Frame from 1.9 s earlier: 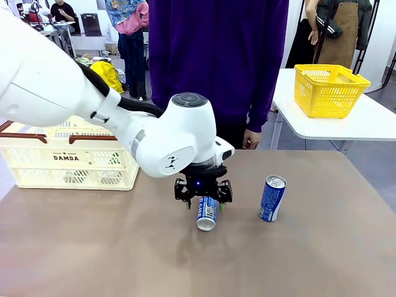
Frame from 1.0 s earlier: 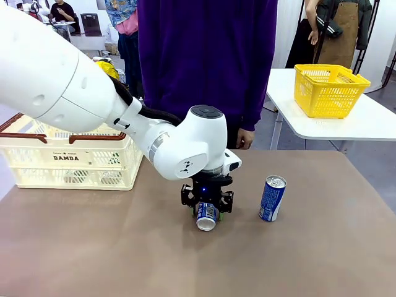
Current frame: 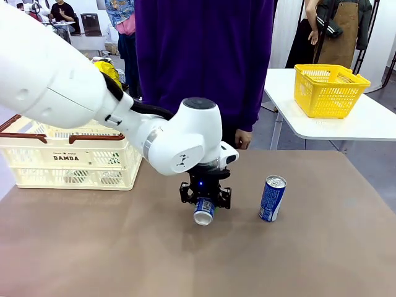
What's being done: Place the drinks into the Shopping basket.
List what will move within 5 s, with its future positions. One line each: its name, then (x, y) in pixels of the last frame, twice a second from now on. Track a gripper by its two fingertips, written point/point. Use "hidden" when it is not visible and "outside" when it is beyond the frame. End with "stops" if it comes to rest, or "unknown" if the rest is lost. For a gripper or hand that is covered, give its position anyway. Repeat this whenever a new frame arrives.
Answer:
blue drink can: (205, 202) (181, 188) (156, 170) (132, 143) (108, 116) (81, 96) (50, 102) (53, 104) (68, 109) (85, 118) (90, 126)
robot's left gripper: (215, 212)/(200, 210) (186, 183)/(169, 181) (176, 188)/(159, 186) (198, 192)/(181, 190) (179, 129)/(162, 129) (90, 106)/(75, 107) (67, 113)/(52, 116) (66, 114)/(51, 117) (85, 117)/(71, 119) (97, 126)/(85, 127) (102, 134)/(90, 136)

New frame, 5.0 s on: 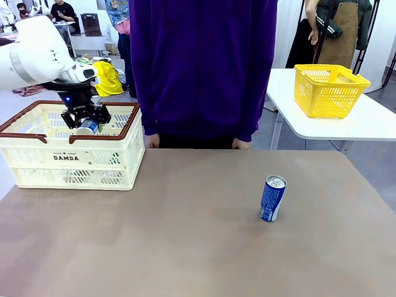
blue drink can: (90, 126) (92, 134) hidden hidden (103, 157) (104, 157) stops
robot's left gripper: (102, 134)/(90, 136) (103, 142)/(92, 144) (107, 149)/(95, 150) (108, 148)/(92, 150) (109, 143)/(86, 145) (103, 123)/(79, 128) (76, 74)/(57, 89) (8, 88)/(6, 114) outside outside outside

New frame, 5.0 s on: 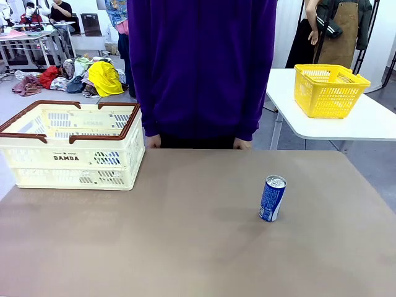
robot's right gripper: outside outside outside (331, 174)/(322, 143) (290, 185)/(269, 168) (298, 180)/(272, 169) (307, 181)/(276, 179) (295, 180)/(265, 178) (290, 184)/(260, 184) (287, 200)/(258, 201) (287, 200)/(257, 201)

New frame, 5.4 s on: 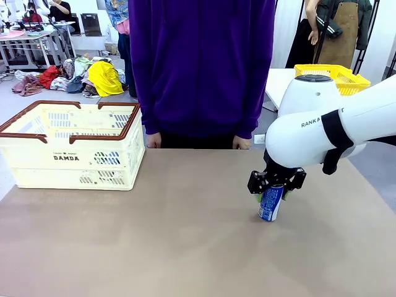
blue drink can: (272, 199) (272, 199) (277, 184) (283, 166) (288, 148) (266, 149) (244, 150) (197, 159) (167, 176) (162, 183) (163, 187)
robot's right gripper: (283, 199)/(258, 201) (280, 200)/(261, 201) (283, 195)/(264, 197) (292, 179)/(272, 181) (298, 149)/(277, 145) (300, 150)/(278, 146) (271, 148)/(250, 146) (206, 154)/(186, 156) (174, 170)/(155, 174) (170, 182)/(152, 185) (174, 181)/(153, 184)

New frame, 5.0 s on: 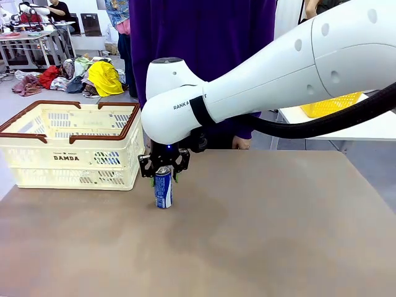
robot's left gripper: outside outside outside outside outside outside (10, 93)/(4, 120) (126, 90)/(93, 101) (181, 117)/(147, 117) (182, 120)/(149, 119) (184, 122)/(152, 124)
robot's right gripper: (174, 181)/(153, 184) (181, 163)/(151, 167) (222, 123)/(191, 113) (322, 146)/(307, 115) (352, 173)/(359, 141) (353, 164)/(357, 130) stops

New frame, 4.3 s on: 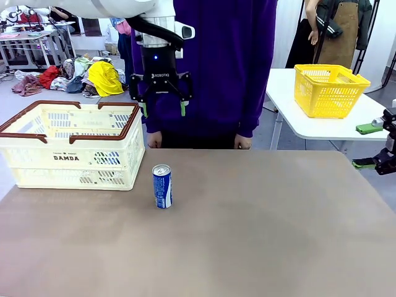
blue drink can: (163, 187) (163, 187) (163, 187) (163, 187) (163, 187) (163, 187) (163, 187) (164, 187) (163, 182) (159, 153) (153, 140)
robot's left gripper: (182, 115)/(149, 116) (185, 116)/(152, 117) (178, 144)/(147, 144) (176, 165)/(146, 167) (178, 178)/(148, 181) (179, 182)/(150, 184) (177, 180)/(153, 181) (173, 181)/(156, 182) (174, 183)/(156, 183) (171, 153)/(151, 155) (166, 132)/(145, 133)

